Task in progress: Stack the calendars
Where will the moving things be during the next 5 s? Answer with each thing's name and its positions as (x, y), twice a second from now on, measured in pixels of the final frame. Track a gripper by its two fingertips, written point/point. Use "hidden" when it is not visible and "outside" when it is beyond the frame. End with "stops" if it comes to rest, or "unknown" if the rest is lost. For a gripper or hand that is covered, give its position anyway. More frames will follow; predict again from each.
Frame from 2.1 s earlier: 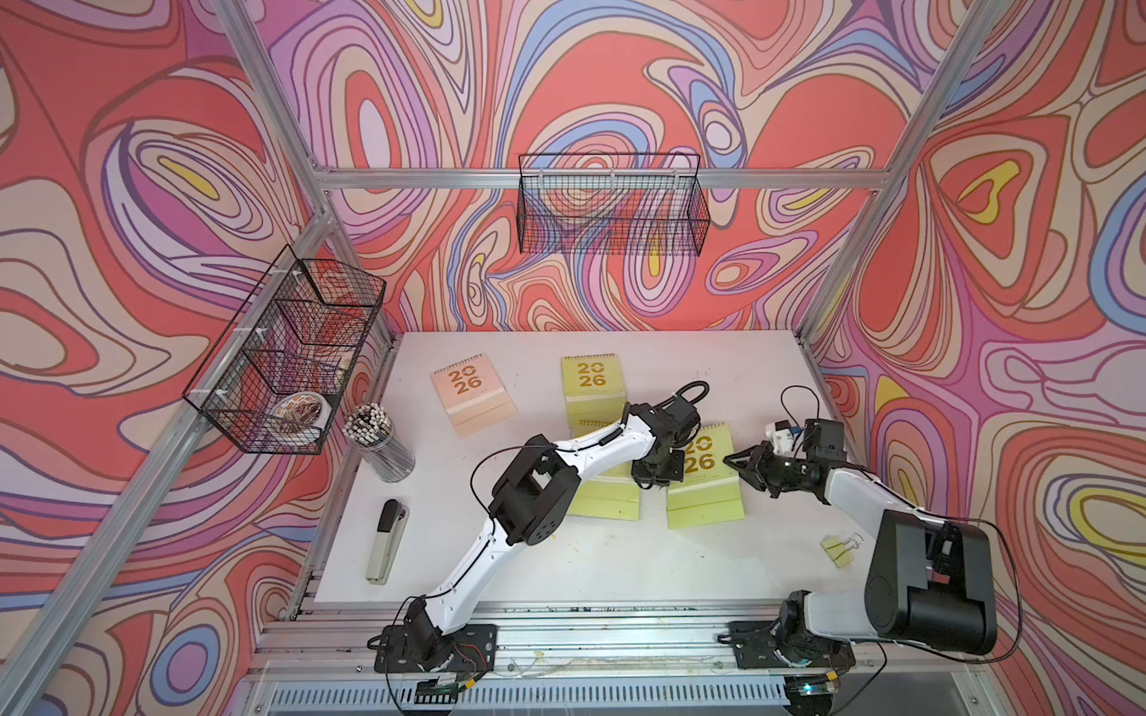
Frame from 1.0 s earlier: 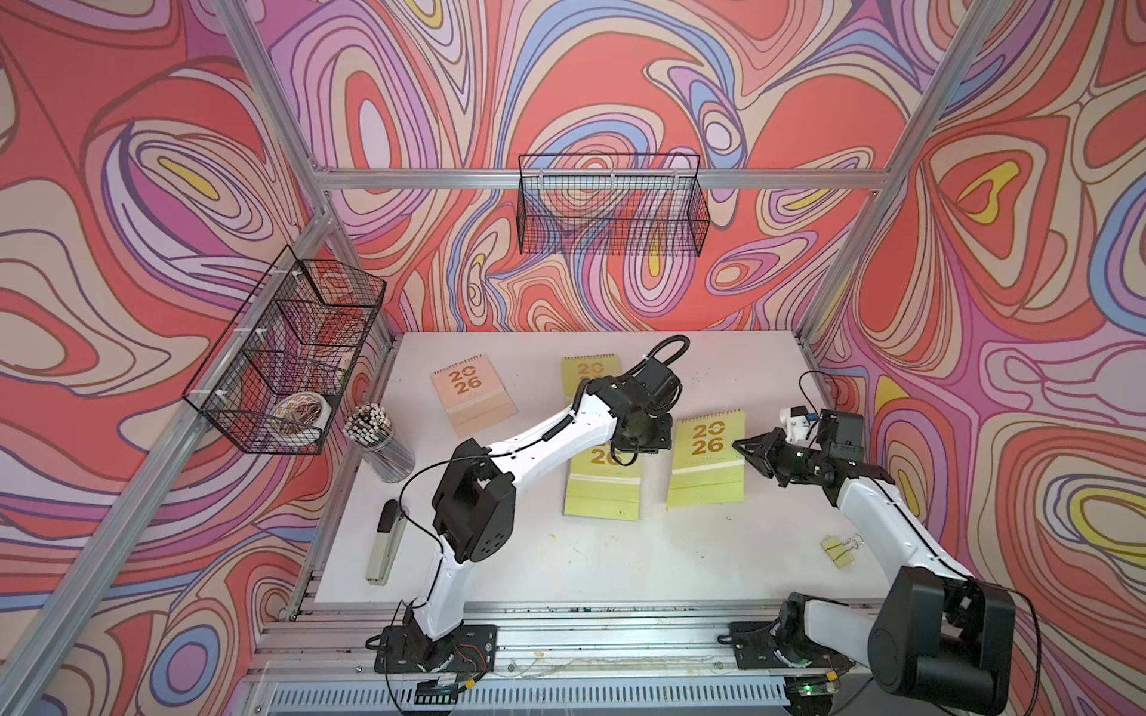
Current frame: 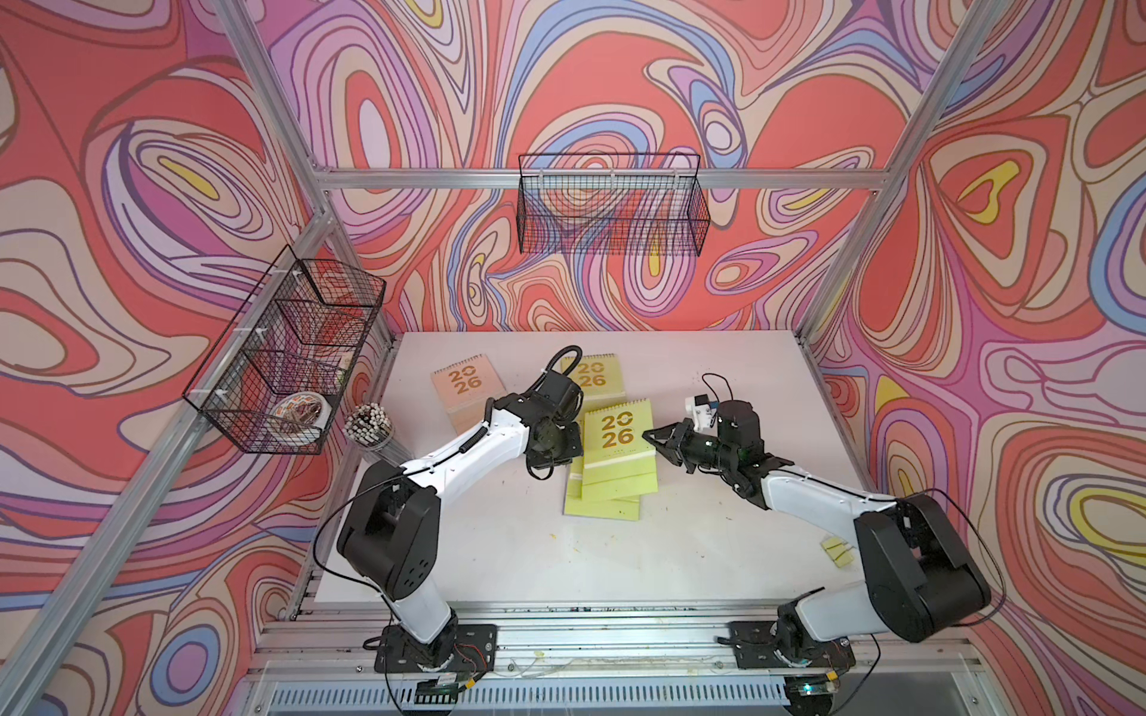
robot's left gripper: (569, 457)/(569, 457) (558, 469)/(558, 469) (560, 468)/(560, 468) (560, 470)/(561, 470) (560, 473)/(560, 473) (560, 473)/(560, 473) (559, 472)/(559, 472) (550, 450)/(550, 450) (546, 427)/(546, 427) (548, 411)/(548, 411) (563, 398)/(563, 398)
robot's right gripper: (644, 434)/(646, 437) (632, 440)/(633, 443) (629, 442)/(631, 445) (630, 443)/(631, 447) (631, 449)/(635, 454) (631, 450)/(638, 461) (630, 444)/(645, 461) (631, 427)/(657, 446) (633, 395)/(660, 415) (621, 379)/(646, 399) (612, 373)/(633, 394)

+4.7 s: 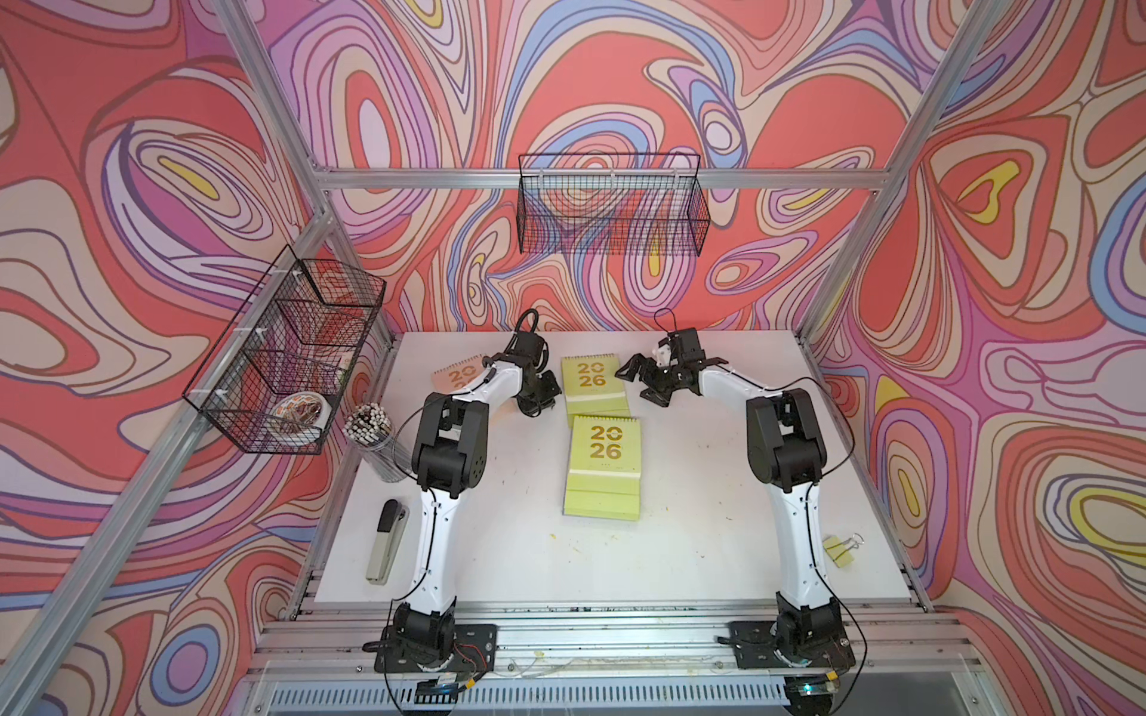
yellow-green 2026 calendar: (595, 394) (598, 392) (600, 390) (602, 385) (618, 390) (634, 394) (650, 399) (634, 423) (617, 447) (608, 456) (606, 455)
robot's left gripper: (554, 403)/(555, 403) (569, 396)/(569, 396) (571, 395)/(571, 395) (570, 395)/(570, 395) (557, 390)/(557, 390) (544, 398)/(544, 398) (549, 425)/(549, 425) (547, 461)/(547, 461) (553, 468)/(553, 468) (559, 473)/(559, 473) (560, 475)/(560, 475)
robot's right gripper: (616, 375)/(640, 395) (607, 371)/(626, 392) (608, 377)/(617, 392) (614, 379)/(616, 381) (639, 369)/(639, 372) (656, 367)/(656, 370) (670, 400)/(671, 404) (649, 450)/(651, 453) (632, 457)/(634, 460) (626, 456)/(627, 459) (623, 456)/(625, 459)

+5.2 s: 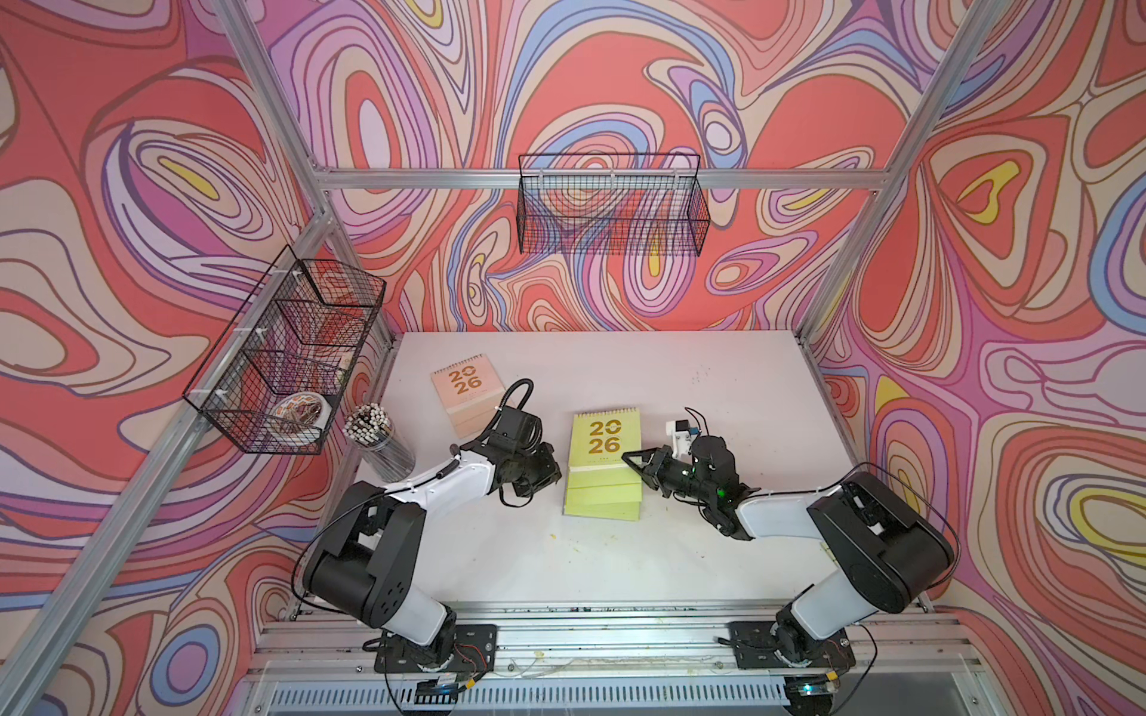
robot's left gripper: (560, 475)/(560, 475) (561, 476)/(561, 476) (561, 476)/(561, 476) (561, 476)/(561, 476) (559, 476)/(559, 476) (545, 459)/(545, 459) (490, 424)/(490, 424) (460, 395)/(460, 395) (460, 371)/(460, 371) (455, 368)/(455, 368) (455, 362)/(455, 362)
robot's right gripper: (623, 456)/(625, 459) (623, 455)/(628, 462) (622, 453)/(631, 465) (620, 451)/(634, 466) (620, 453)/(639, 468) (631, 439)/(660, 458) (602, 394)/(633, 411) (556, 373)/(583, 390) (554, 386)/(579, 405) (552, 380)/(576, 400) (549, 375)/(572, 395)

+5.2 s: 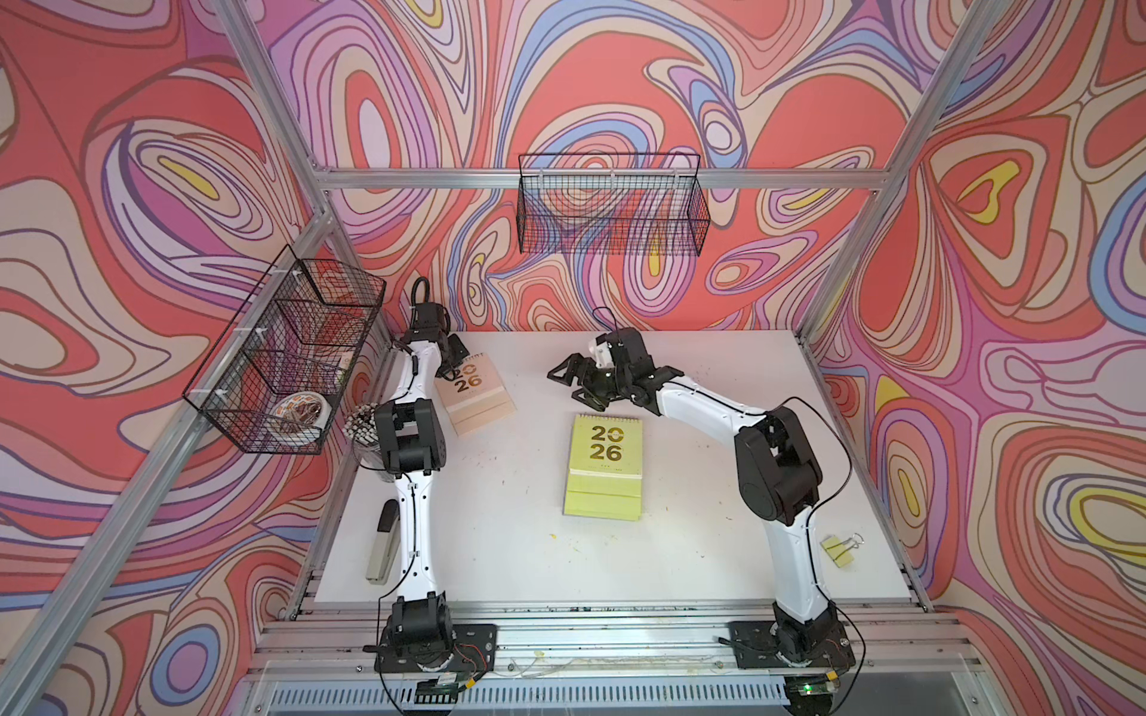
pink 2026 calendar: (473, 394) (474, 396) (475, 397) (481, 419) (487, 441) (487, 447) (487, 447) (487, 447) (489, 447) (487, 445) (484, 439)
robot's left gripper: (457, 361)/(457, 361) (456, 358)/(456, 357) (461, 362)/(461, 362) (474, 382)/(474, 382) (490, 401)/(491, 401) (469, 395)/(469, 395) (449, 425)/(449, 425) (450, 438)/(450, 438) stops
robot's right gripper: (549, 375)/(571, 395) (548, 373)/(570, 393) (548, 376)/(570, 396) (546, 363)/(567, 384) (526, 381)/(551, 402) (517, 404)/(544, 424) (508, 416)/(536, 435) (506, 422)/(533, 441) (498, 420)/(525, 440) (495, 417)/(518, 435) (494, 414)/(507, 424)

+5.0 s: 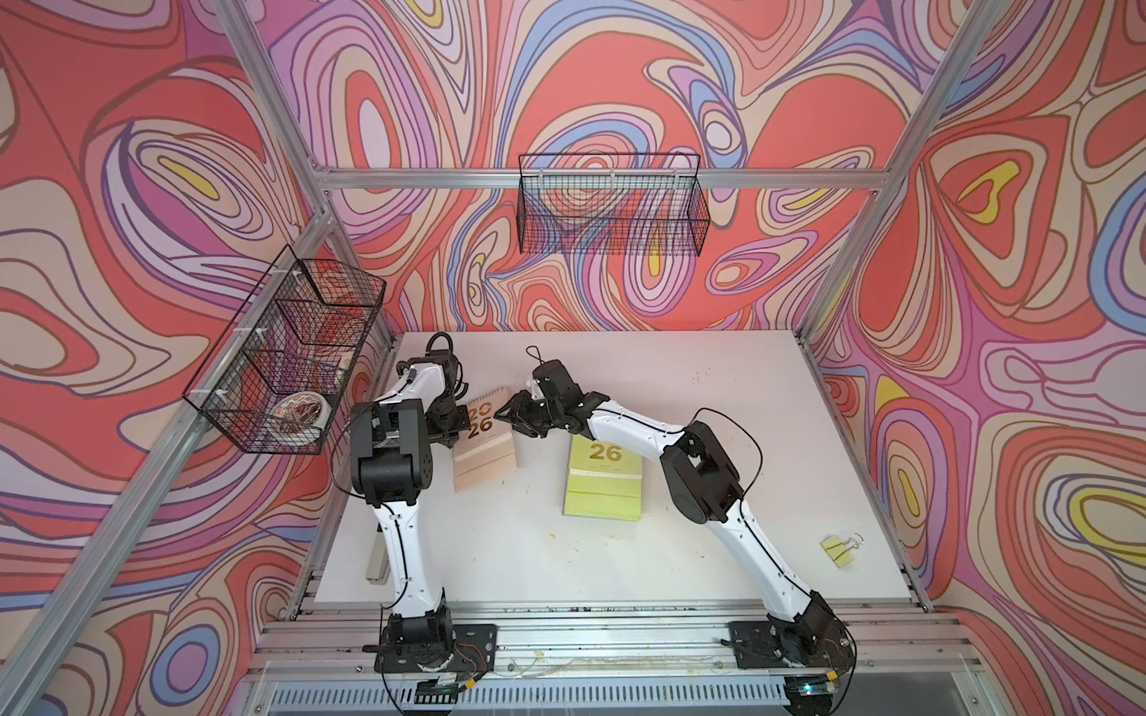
pink 2026 calendar: (483, 439) (485, 437) (525, 434) (583, 435) (602, 443) (609, 444) (607, 453) (605, 456) stops
robot's left gripper: (452, 446)/(452, 446) (455, 443)/(455, 443) (462, 414)/(462, 413) (511, 422)/(511, 422) (540, 447)/(540, 447) (544, 456)/(544, 456) (542, 470)/(542, 470) (544, 474)/(544, 474) stops
robot's right gripper: (495, 414)/(506, 423) (504, 416)/(507, 418) (535, 397)/(537, 399) (616, 415)/(618, 417) (626, 436)/(628, 439) (638, 433)/(639, 436) (636, 443)/(637, 445) (635, 446)/(636, 448) (636, 447)/(638, 451) (640, 446)/(647, 458) (640, 443)/(649, 456)

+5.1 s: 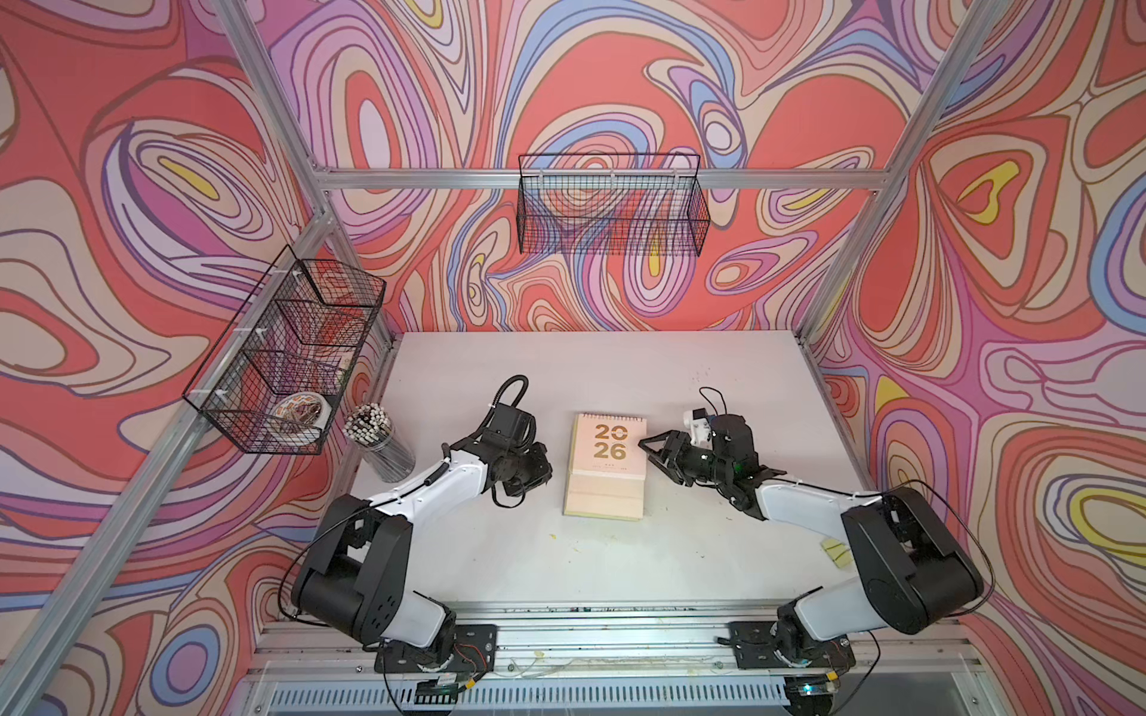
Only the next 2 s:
robot's left gripper: (550, 475)/(550, 475) (503, 448)/(543, 434) (447, 442)/(494, 439) (430, 442)/(477, 438) (441, 448)/(485, 447)
robot's right gripper: (640, 443)/(649, 457) (679, 410)/(709, 428) (737, 429)/(783, 442) (744, 426)/(789, 438) (736, 422)/(780, 430)

